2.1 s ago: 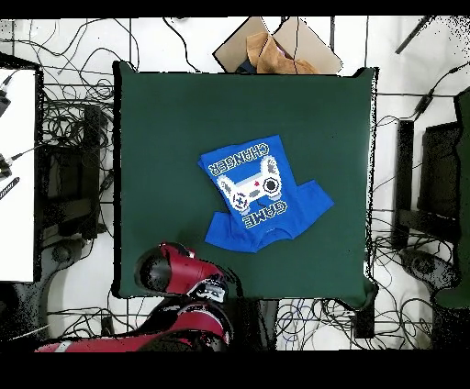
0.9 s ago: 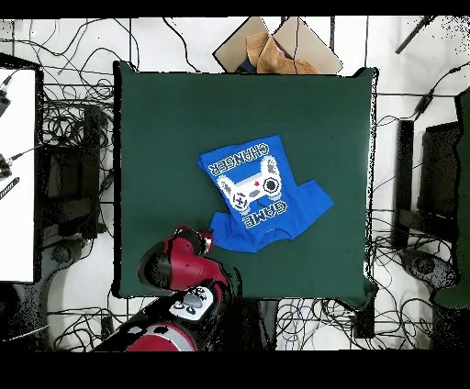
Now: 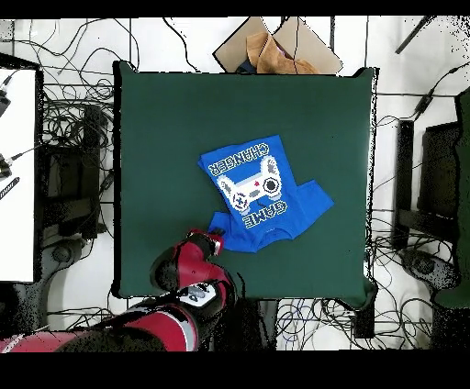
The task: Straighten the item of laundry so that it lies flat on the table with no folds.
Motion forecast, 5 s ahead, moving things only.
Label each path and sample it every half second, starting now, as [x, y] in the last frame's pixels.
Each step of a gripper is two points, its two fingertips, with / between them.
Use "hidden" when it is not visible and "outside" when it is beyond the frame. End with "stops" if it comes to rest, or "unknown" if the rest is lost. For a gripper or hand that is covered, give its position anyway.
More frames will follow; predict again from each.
blue printed T-shirt: [259, 197] [259, 197] [259, 197] [259, 197] [255, 199] [247, 204] [240, 210] [227, 216] [218, 221] stops
gripper: [221, 230]/[221, 230] [223, 231]/[223, 231] [222, 231]/[222, 231] [219, 232]/[219, 232] [208, 236]/[208, 236] [195, 241]/[195, 241] [186, 243]/[186, 243] [172, 249]/[172, 249] [160, 255]/[160, 255] [159, 255]/[159, 255] [155, 275]/[155, 275]

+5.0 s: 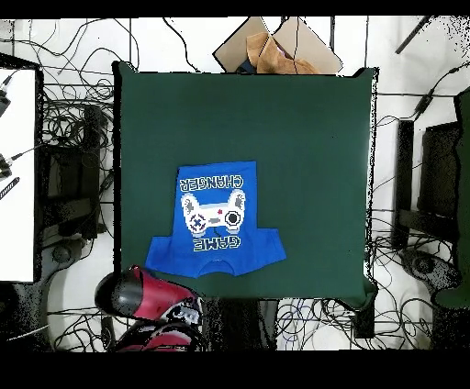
gripper: [156, 272]/[156, 272] [156, 278]/[156, 278] [176, 245]/[176, 245] [188, 224]/[188, 224] [208, 209]/[208, 209] [249, 184]/[249, 184] [260, 179]/[260, 179] [257, 179]/[257, 179] [248, 182]/[248, 182] [245, 184]/[245, 184] [244, 187]/[244, 187]

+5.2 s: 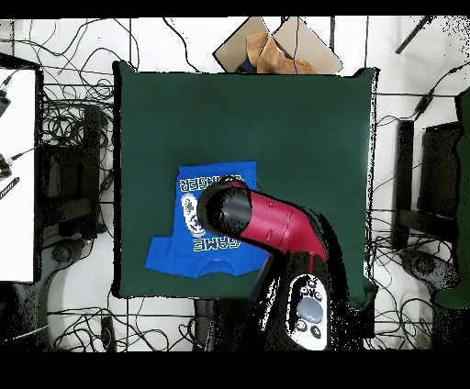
gripper: [246, 192]/[246, 192] [244, 196]/[244, 196] [243, 204]/[243, 204] [246, 211]/[246, 211] [252, 219]/[252, 219] [258, 233]/[258, 233] [257, 249]/[257, 249] [246, 251]/[246, 251] [240, 253]/[240, 253] stops

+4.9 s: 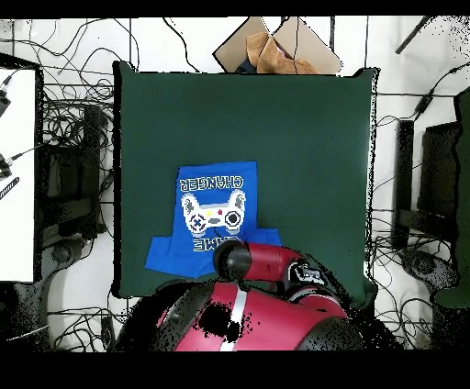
blue printed T-shirt: [215, 223] [218, 228] [223, 234] [226, 239] [228, 242] [232, 248] [240, 257] stops
gripper: [240, 253]/[240, 253] [244, 258]/[244, 258] [249, 266]/[249, 266] [252, 275]/[252, 275] [252, 275]/[252, 275] [257, 280]/[257, 280] [269, 290]/[269, 290] [274, 295]/[274, 295] [272, 293]/[272, 293] [266, 284]/[266, 284] [267, 247]/[267, 247]

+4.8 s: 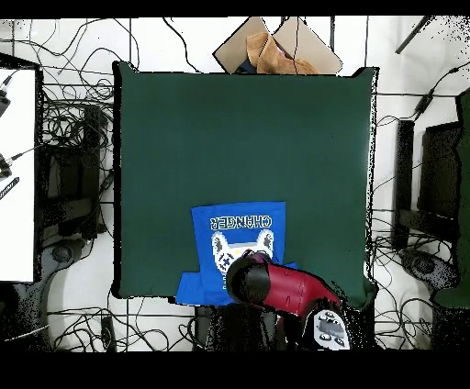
gripper: [266, 261]/[266, 261] [267, 237]/[267, 237] [261, 228]/[261, 228] [254, 217]/[254, 217] [247, 217]/[247, 217] [242, 222]/[242, 222] stops

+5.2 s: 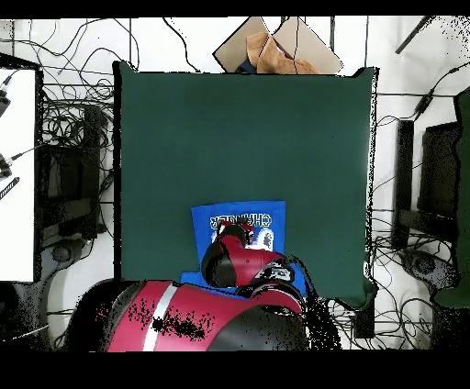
blue printed T-shirt: [242, 260] [242, 260] [242, 260] [242, 259] [242, 257] [243, 249] [243, 228] [244, 215] stops
gripper: [243, 220]/[243, 220] [243, 220]/[243, 220] [243, 220]/[243, 220] [243, 219]/[243, 219] [243, 218]/[243, 218] [243, 210]/[243, 210] [244, 184]/[244, 184] [247, 170]/[247, 170] [244, 198]/[244, 198] [242, 189]/[242, 189] [245, 181]/[245, 181]

